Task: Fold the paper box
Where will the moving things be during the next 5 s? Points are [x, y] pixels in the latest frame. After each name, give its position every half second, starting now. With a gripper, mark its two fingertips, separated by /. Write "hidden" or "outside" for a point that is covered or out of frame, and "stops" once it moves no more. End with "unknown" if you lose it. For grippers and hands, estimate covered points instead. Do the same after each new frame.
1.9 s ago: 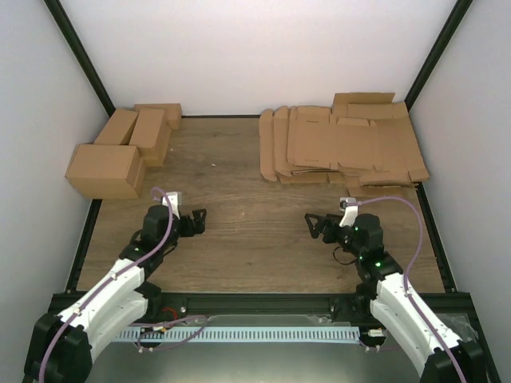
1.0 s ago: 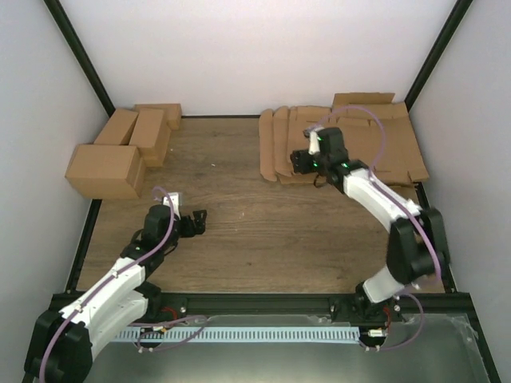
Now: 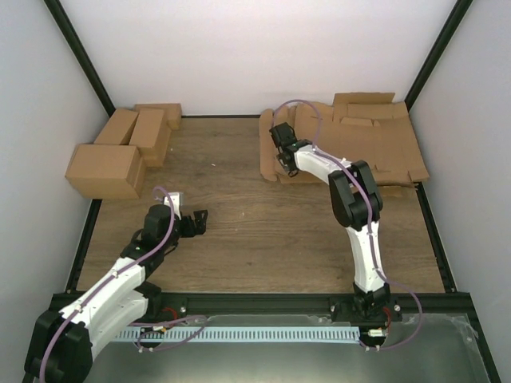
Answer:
brown cardboard box blank: [336, 140] [307, 136] [279, 171] [268, 210] [268, 210] [267, 211] [265, 212] [263, 213] [260, 212] [249, 220] [251, 226]
robot's left gripper: [182, 212]/[207, 211] [181, 212]/[206, 211] [172, 213]/[196, 203] [198, 236]/[214, 223] [216, 237]/[227, 230] [226, 224]/[228, 222] [211, 211]/[221, 208] [212, 232]/[226, 225] [216, 224]/[216, 223] [203, 219]/[203, 219] [212, 201]/[213, 202]
robot's right gripper: [298, 154]/[298, 154] [320, 115]/[320, 115] [239, 232]/[248, 217] [260, 204]/[282, 195] [306, 185]/[329, 189] [305, 192]/[322, 195] [305, 196]/[321, 198] [304, 199]/[321, 202] [300, 203]/[315, 206] [285, 224]/[306, 226] [278, 234]/[290, 235]

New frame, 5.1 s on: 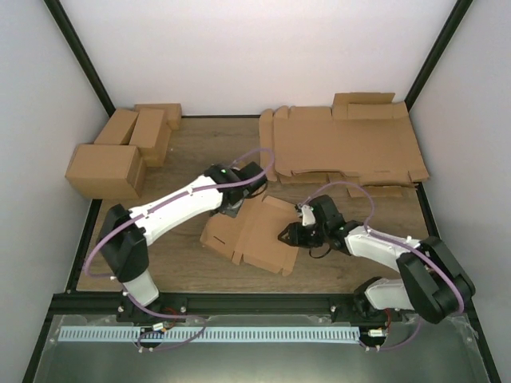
robot's left gripper: [216, 200]/[217, 200] [232, 197]/[233, 198] [236, 205]/[238, 206] [235, 207]/[239, 210] [237, 209]/[242, 212] [240, 211]/[244, 214] [241, 211]/[248, 215] [219, 188]/[235, 191] [230, 205]/[236, 207] [238, 208]/[241, 208] [239, 208]/[243, 209]
robot's right gripper: [279, 238]/[285, 239] [265, 243]/[267, 244] [263, 242]/[266, 243] [258, 230]/[261, 232] [259, 199]/[263, 205] [247, 189]/[251, 196] [246, 193]/[246, 194] [245, 192]/[246, 193] [245, 192]/[245, 194] [245, 191]/[247, 194] [254, 181]/[264, 187]

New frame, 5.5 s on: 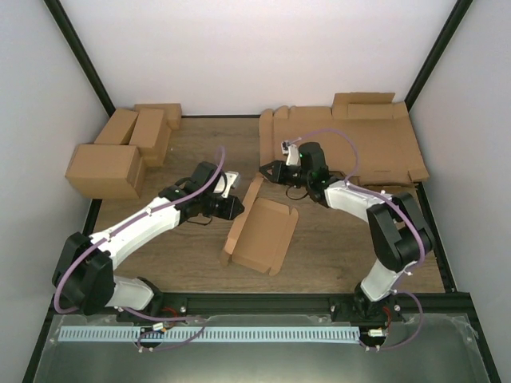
brown cardboard box blank: [259, 228] [259, 229] [259, 228] [257, 227] [256, 225] [255, 223] [252, 222] [246, 221] [241, 226] [240, 239] [240, 239]
robot's left gripper: [239, 208]/[243, 209] [239, 208]/[242, 209] [239, 209]/[243, 210] [232, 206]/[236, 207] [226, 205]/[234, 206] [226, 205]/[233, 205] [220, 203]/[232, 204] [223, 192]/[248, 203] [225, 183]/[228, 185] [212, 194]/[230, 203] [199, 193]/[222, 197]
robot's right gripper: [261, 169]/[263, 170] [258, 180]/[258, 180] [255, 182]/[256, 182] [259, 188]/[263, 188] [258, 187]/[268, 184] [250, 179]/[258, 170] [249, 179]/[249, 178] [258, 170]/[258, 170] [263, 174]/[264, 172] [264, 183]/[272, 178] [259, 199]/[269, 194]

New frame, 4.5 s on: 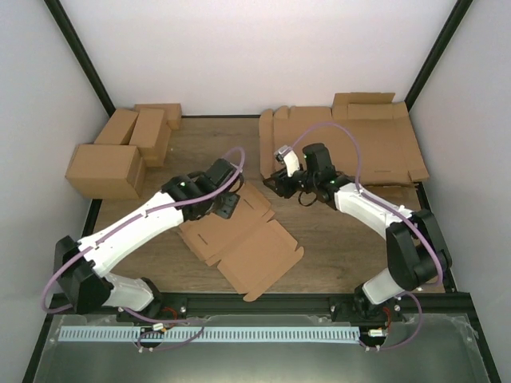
brown cardboard box blank: [240, 239] [240, 239] [242, 237] [242, 231] [241, 226] [240, 222] [241, 222] [241, 221] [241, 223] [239, 227] [238, 231]
robot's left gripper: [214, 192]/[231, 201] [199, 193]/[222, 198] [197, 190]/[219, 194] [200, 182]/[220, 190] [197, 178]/[216, 186] [203, 178]/[218, 185] [213, 184]/[214, 184] [213, 187]/[213, 188] stops
robot's right gripper: [264, 182]/[271, 177] [259, 198]/[269, 193] [261, 195]/[261, 195] [263, 176]/[263, 176] [262, 178]/[262, 178] [262, 178]/[262, 178] [262, 178]/[262, 178] [267, 177]/[276, 171] [280, 181]/[280, 181] [264, 189]/[264, 189] [262, 205]/[262, 205]

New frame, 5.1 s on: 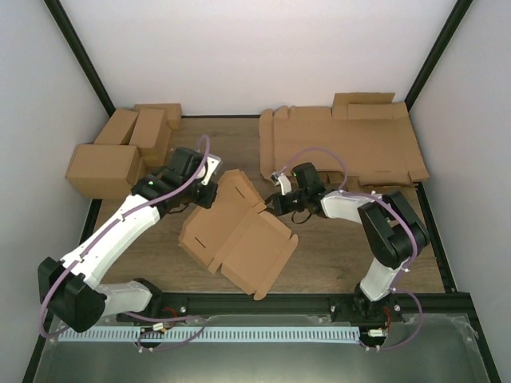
brown cardboard box blank: [238, 232] [240, 235] [243, 237] [246, 239] [247, 239] [244, 240] [241, 243] [242, 247] [247, 249] [250, 249] [253, 254]
robot's left gripper: [214, 189]/[214, 189] [213, 192]/[213, 192] [212, 194]/[213, 194] [221, 200]/[221, 200] [227, 197]/[228, 197] [226, 194]/[227, 195] [225, 195]/[225, 195] [226, 197]/[226, 197] [226, 202]/[227, 203] [228, 209]/[228, 209] [233, 211]/[233, 212]
robot's right gripper: [261, 207]/[261, 207] [261, 215]/[261, 215] [259, 218]/[259, 218] [263, 214]/[264, 214] [265, 206]/[273, 203] [260, 205]/[273, 200] [261, 217]/[265, 216] [258, 223]/[264, 221] [262, 225]/[268, 225] [260, 226]/[266, 224] [252, 233]/[258, 230]

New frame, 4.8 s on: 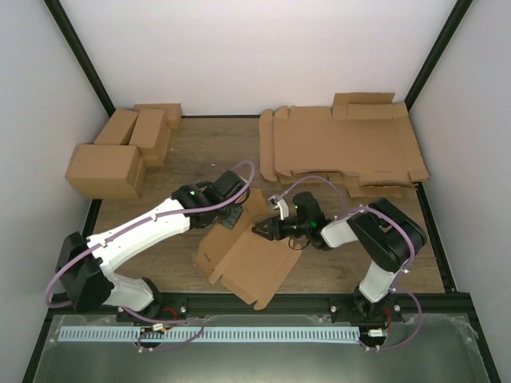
brown cardboard box blank: [249, 249] [258, 262] [255, 266] [249, 258] [251, 257] [239, 245] [242, 244] [252, 248] [269, 255] [281, 259] [288, 262]
robot's left gripper: [229, 208]/[230, 209] [237, 220]/[238, 221] [234, 218]/[234, 218] [234, 213]/[235, 213] [241, 206]/[247, 212] [232, 189]/[254, 200] [224, 203]/[229, 204] [233, 213]/[236, 214] [242, 218]/[245, 219] [248, 223]/[252, 224] [256, 221]/[263, 223]
robot's right gripper: [253, 230]/[258, 227] [254, 234]/[261, 232] [263, 217]/[274, 210] [261, 201]/[266, 197] [265, 200]/[265, 200] [267, 202]/[267, 202] [263, 195]/[263, 195] [263, 199]/[263, 199] [265, 208]/[265, 207] [266, 214]/[267, 213] [271, 222]/[273, 221]

